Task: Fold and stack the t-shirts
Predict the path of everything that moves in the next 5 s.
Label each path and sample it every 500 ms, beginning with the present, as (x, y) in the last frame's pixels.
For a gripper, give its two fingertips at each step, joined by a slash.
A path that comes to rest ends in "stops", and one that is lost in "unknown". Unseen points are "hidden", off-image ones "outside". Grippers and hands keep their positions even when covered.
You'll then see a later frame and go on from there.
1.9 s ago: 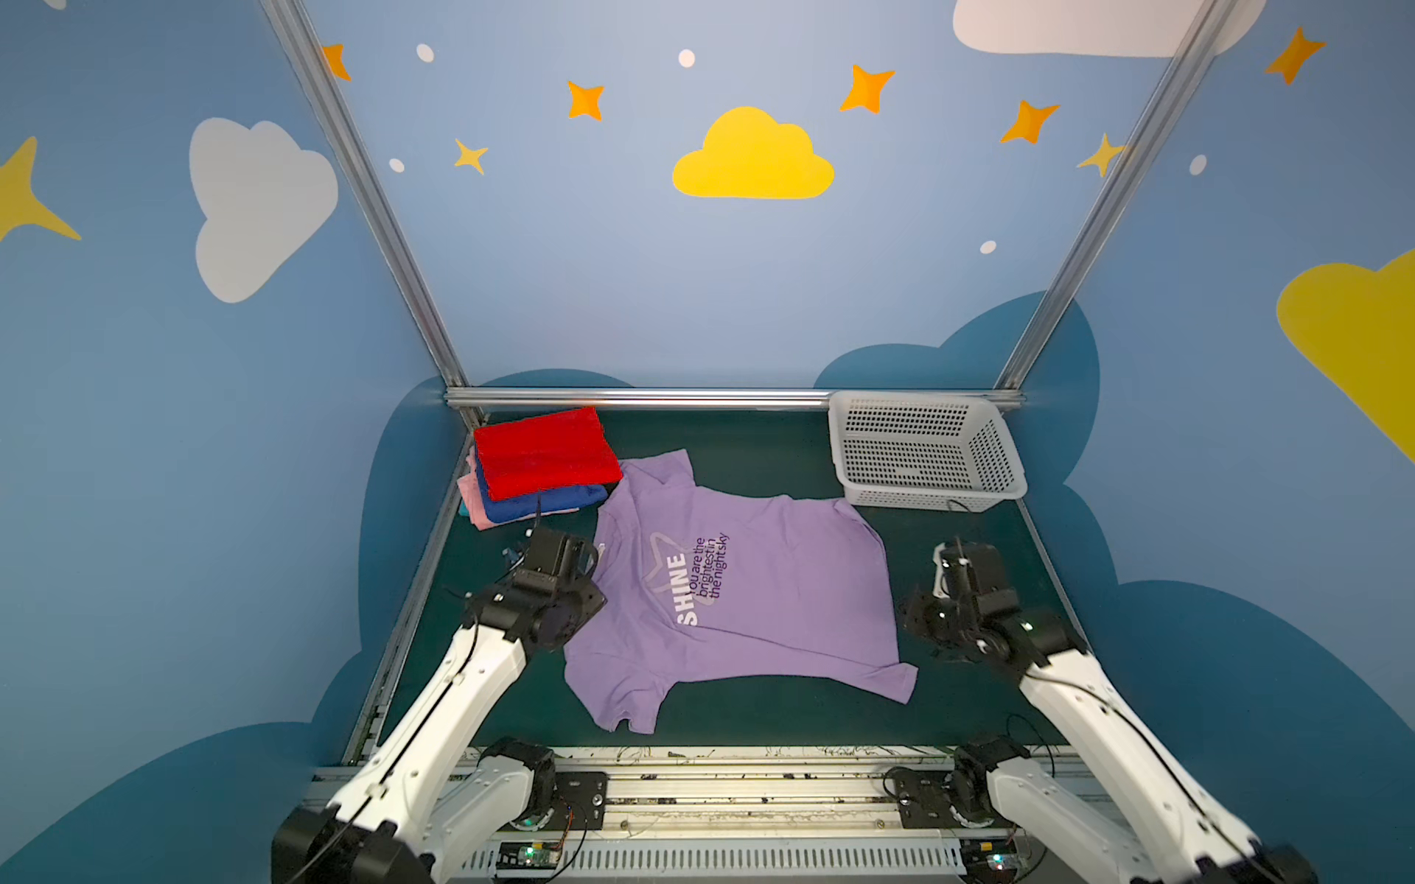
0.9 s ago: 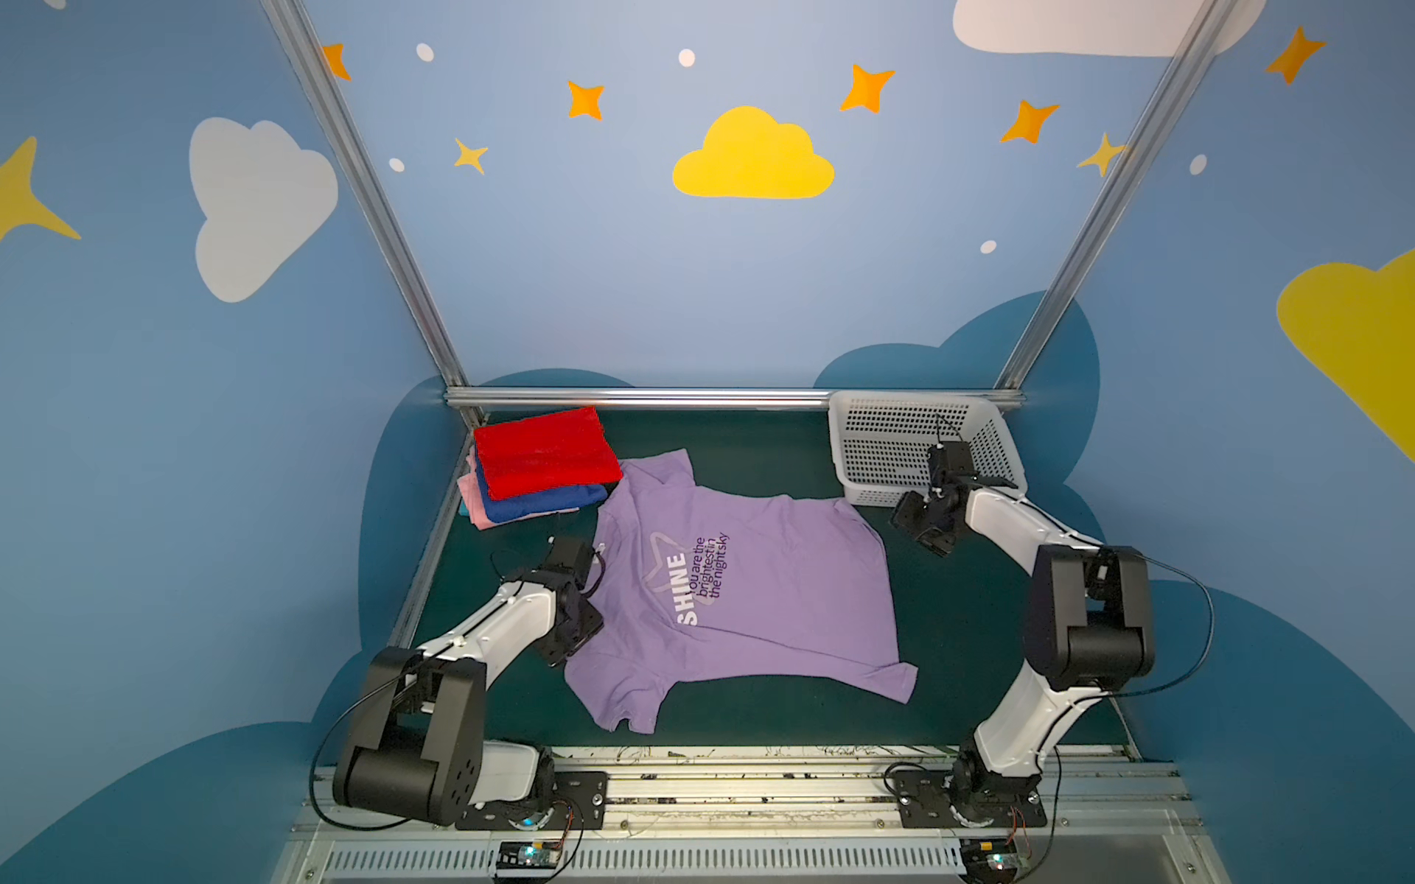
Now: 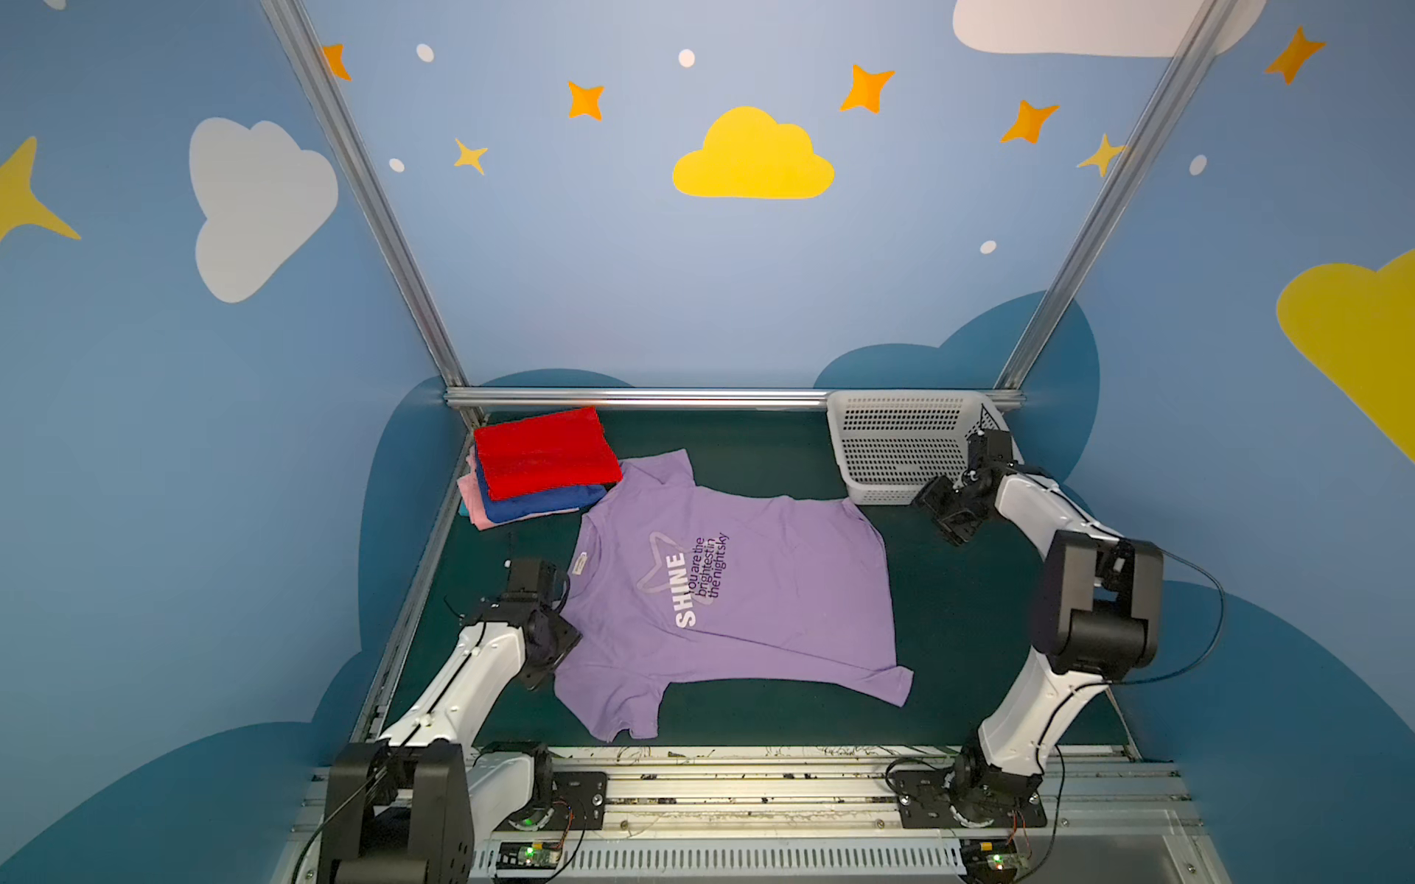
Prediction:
left gripper: (539, 683)/(573, 648) (531, 690)/(562, 654) (526, 699)/(552, 665) (526, 705)/(548, 672) (526, 705)/(548, 672) (529, 684)/(564, 641) (567, 658)/(608, 619) (580, 648)/(624, 610) (578, 648)/(622, 610) (577, 648)/(621, 610) (587, 617)/(631, 583)
right gripper: (920, 499)/(953, 539) (902, 526)/(936, 563) (879, 541)/(915, 573) (859, 540)/(892, 567) (864, 538)/(895, 564) (859, 570)/(892, 593) (852, 646)/(887, 665) (840, 674)/(876, 690) (841, 690)/(876, 705) (844, 732)/(881, 746) (857, 683)/(874, 711)

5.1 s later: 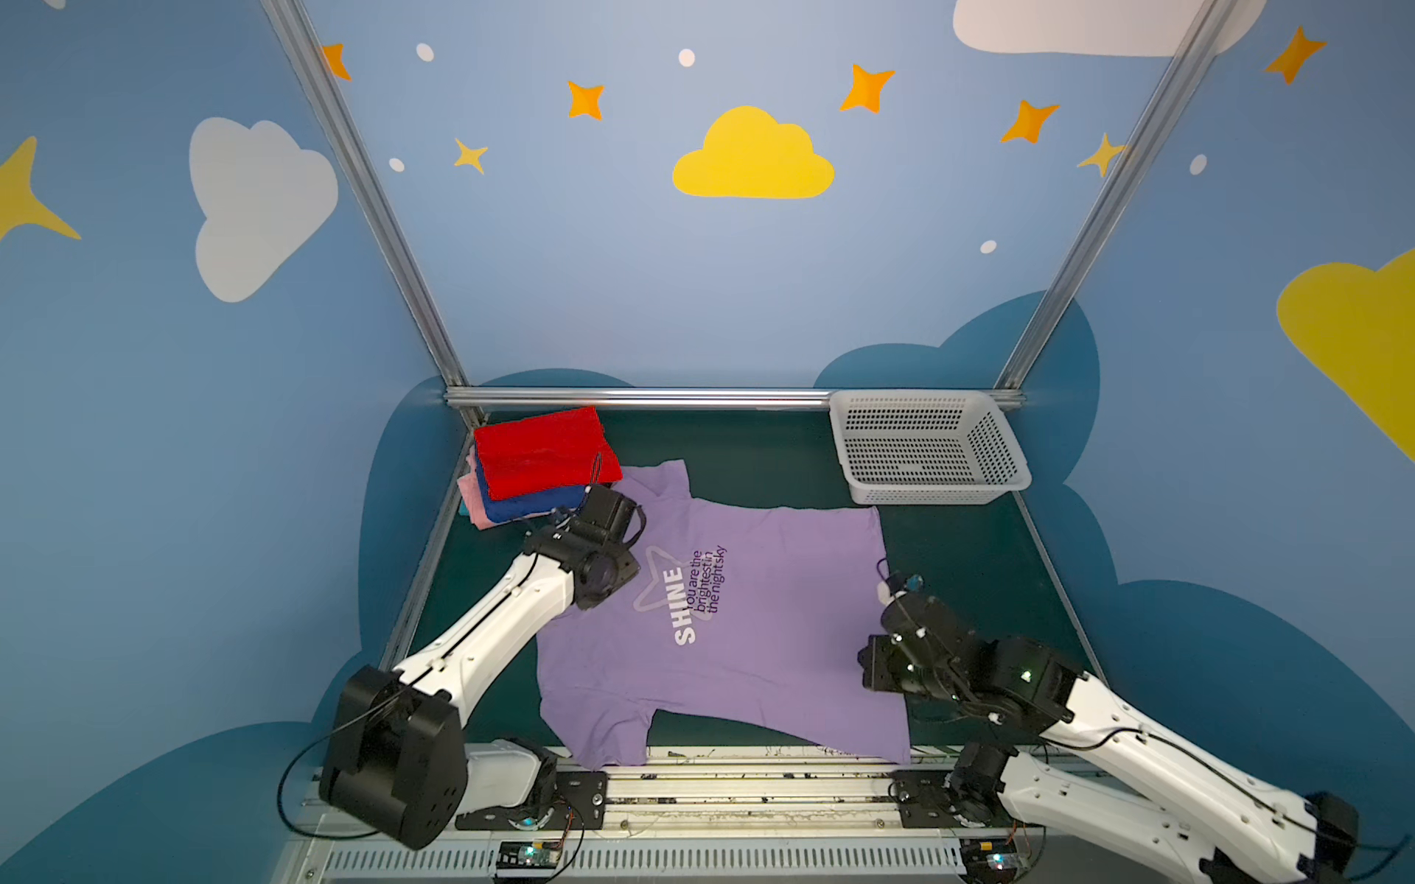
left gripper: (590, 606)/(634, 572) (601, 539)/(644, 511) (583, 535)/(623, 505) (565, 566)/(602, 533) (557, 586)/(595, 551) (566, 539)/(601, 504) (601, 486)/(627, 457) (615, 470)/(641, 440) (623, 483)/(645, 456) stops
right gripper: (862, 656)/(871, 690) (766, 514)/(781, 540) (704, 455)/(724, 477) (674, 461)/(696, 483) (663, 472)/(685, 492) (654, 467)/(675, 485) (648, 461)/(666, 480) (648, 474)/(668, 492) (654, 467)/(672, 487) (654, 468)/(672, 488) (814, 478)/(840, 506)

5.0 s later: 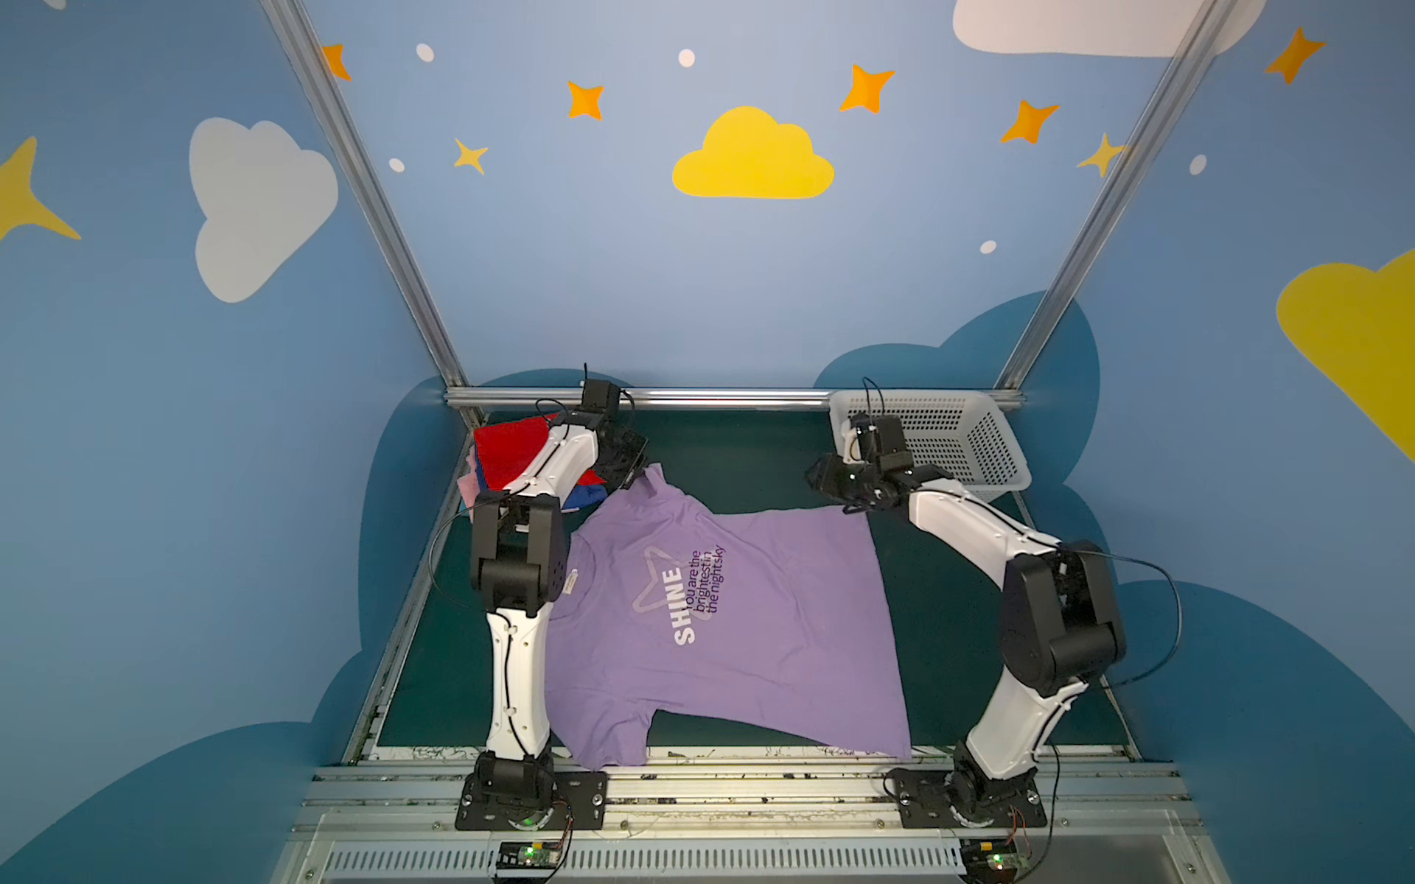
white plastic basket: (926, 446) (928, 444) (927, 446) (926, 448) (927, 449) (932, 449) (941, 449) (950, 449) stops
right gripper: (811, 475)/(838, 504) (847, 512)/(873, 537) (849, 515)/(874, 535) (857, 516)/(882, 535) (833, 496)/(856, 513) (794, 471)/(817, 486) (803, 486)/(827, 500) (811, 501)/(837, 514) (816, 505)/(843, 518) stops

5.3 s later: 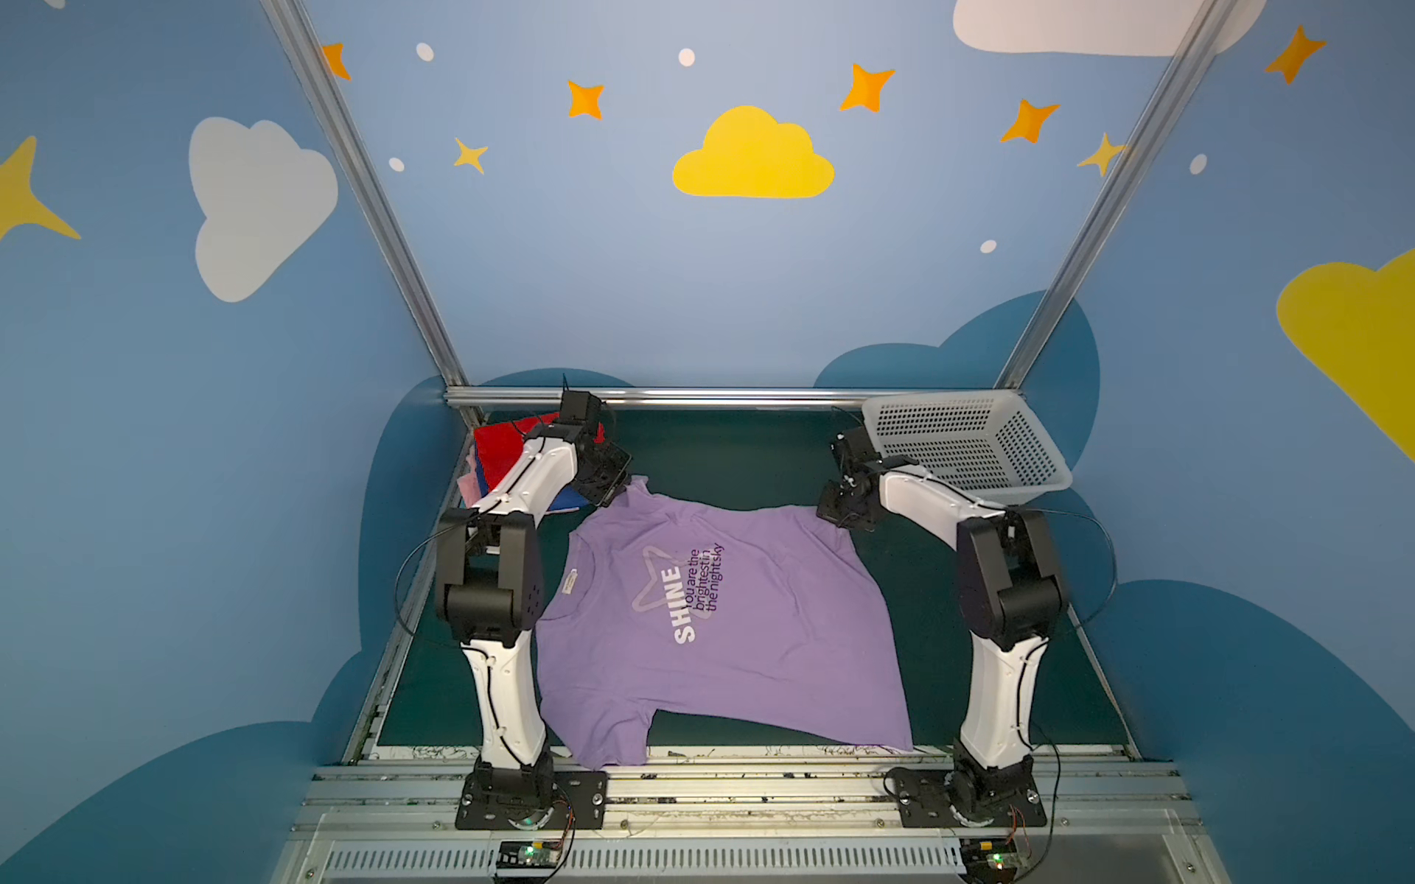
purple t-shirt: (716, 621) (716, 623) (719, 639) (719, 645) (719, 647) (719, 648) (719, 648) (719, 647) (726, 638) (743, 614) (752, 601)
left gripper: (608, 502)/(628, 477) (604, 513)/(623, 488) (590, 561)/(615, 539) (581, 603)/(608, 577) (573, 601)/(604, 567) (568, 594)/(603, 557) (580, 568)/(609, 542) (574, 569)/(600, 546) (580, 565)/(604, 542) (609, 534)/(633, 513) (607, 533)/(634, 509)
right gripper: (820, 513)/(847, 528) (853, 533)/(878, 552) (858, 577)/(882, 601) (860, 599)/(884, 625) (872, 614)/(892, 641) (880, 624)/(897, 651) (868, 597)/(892, 624) (868, 570)/(893, 591) (890, 554)/(912, 576) (899, 525)/(922, 547) (916, 525)/(942, 551)

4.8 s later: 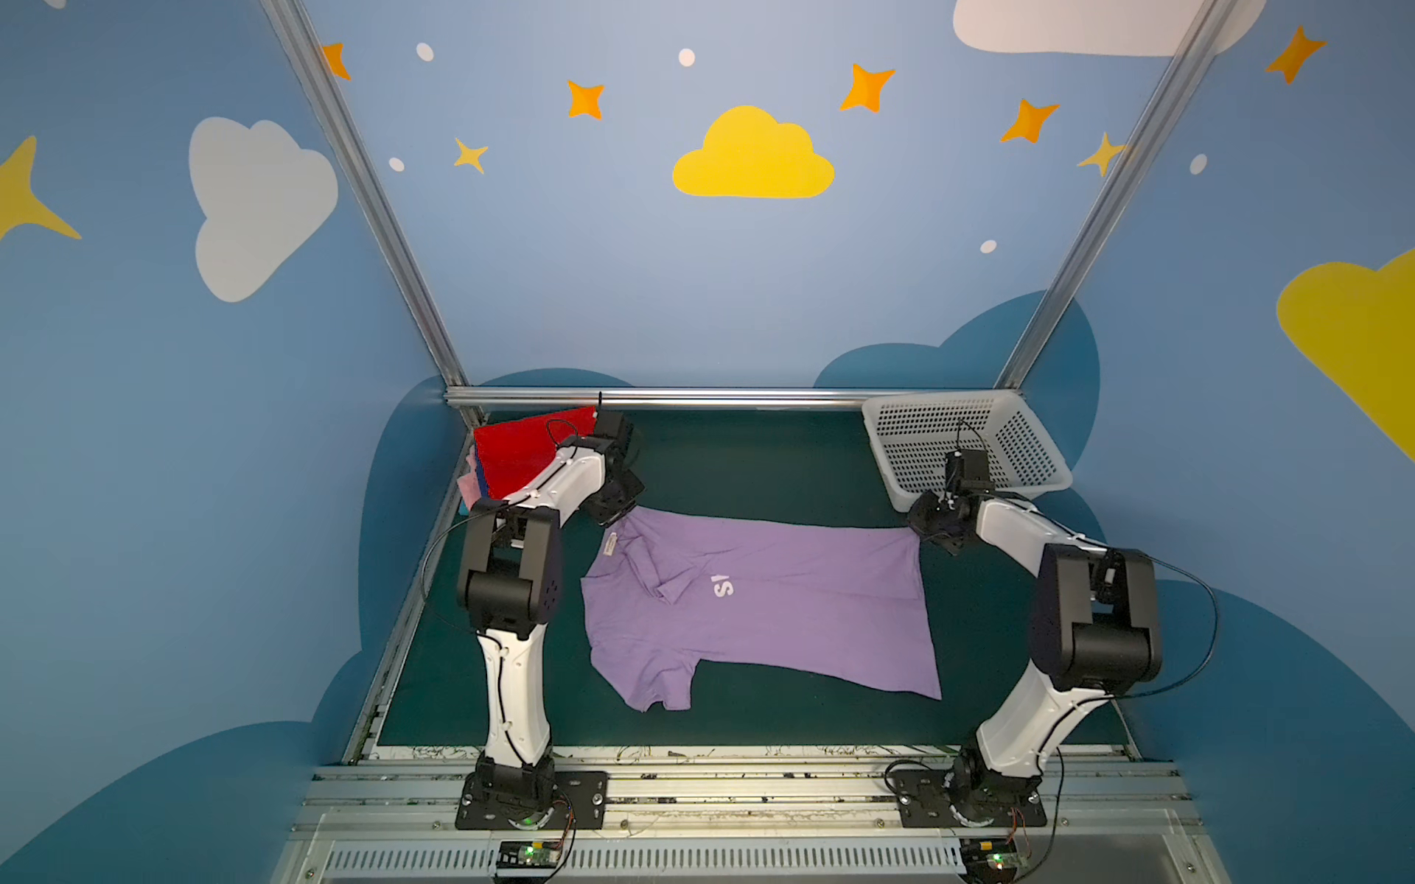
left gripper: (610, 524)/(634, 502) (601, 548)/(634, 519) (621, 581)/(661, 555) (621, 573)/(661, 544) (610, 572)/(650, 544) (596, 631)/(634, 598) (585, 645)/(623, 611) (576, 645)/(615, 609) (575, 644)/(614, 608) (587, 641)/(623, 608) (588, 641)/(623, 608)
right gripper: (911, 522)/(935, 544) (924, 530)/(953, 561) (909, 575)/(937, 608) (907, 581)/(935, 614) (906, 589)/(935, 622) (906, 588)/(935, 623) (833, 597)/(864, 625) (741, 609)/(774, 628) (681, 618)/(717, 629) (669, 621)/(706, 628) (685, 625)/(725, 623)

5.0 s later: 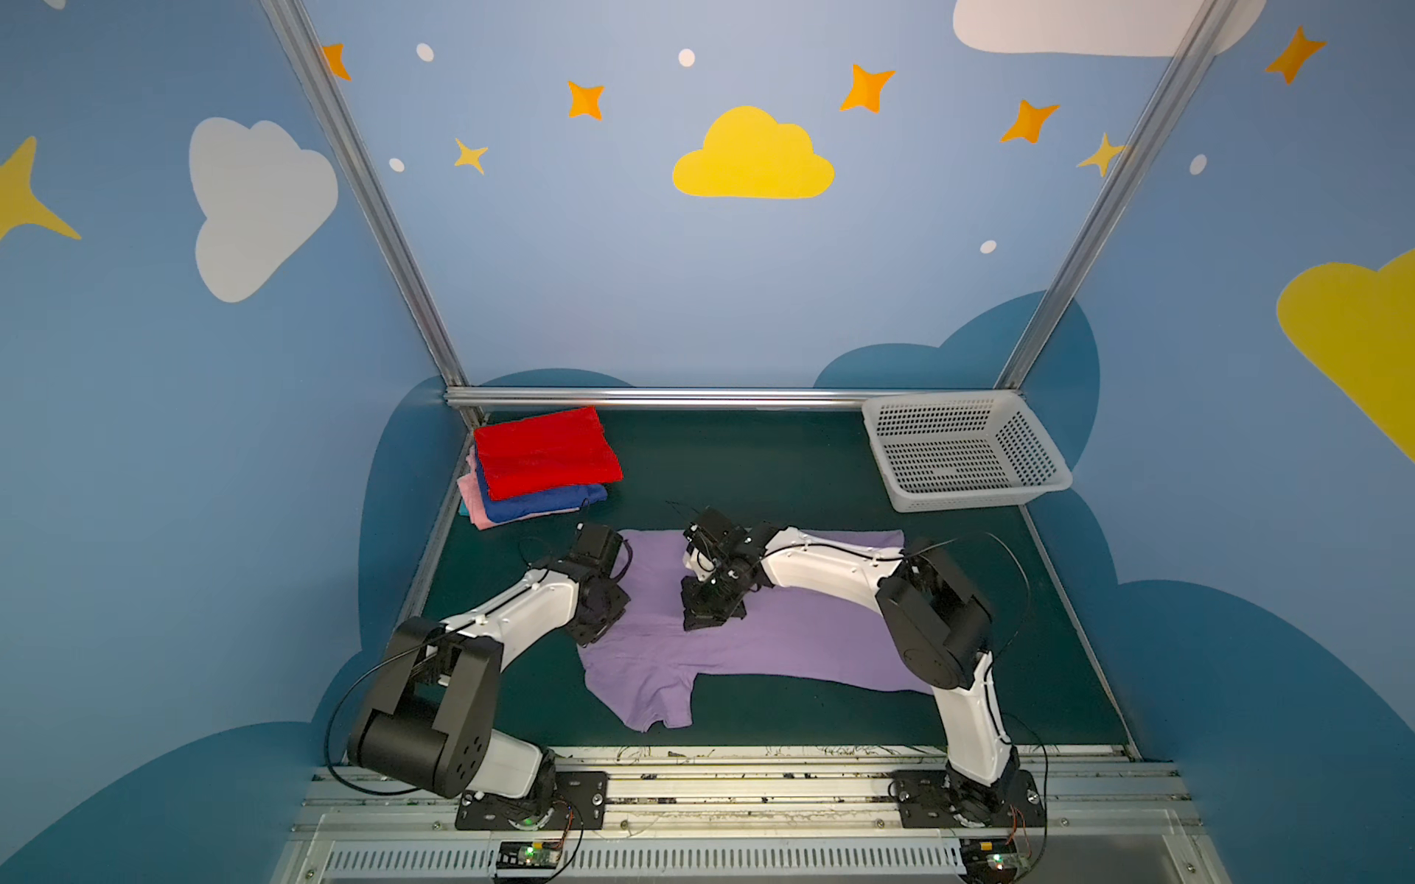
purple t-shirt: (745, 612) (747, 619) (747, 619) (747, 619) (747, 619) (747, 619) (759, 619) (776, 619) stops
left gripper: (588, 641)/(623, 608) (577, 647)/(615, 612) (580, 612)/(615, 579) (581, 588)/(613, 557) (579, 582)/(611, 553) (578, 576)/(608, 549) (574, 568)/(605, 539) (587, 556)/(619, 527) (605, 549)/(630, 527) (589, 552)/(616, 528) (588, 555)/(617, 528)
right gripper: (685, 625)/(725, 623) (701, 647)/(741, 650) (803, 606)/(843, 623) (869, 580)/(907, 606) (879, 576)/(914, 601) (889, 572)/(920, 595) (908, 572)/(937, 596) (925, 575)/(955, 601) stops

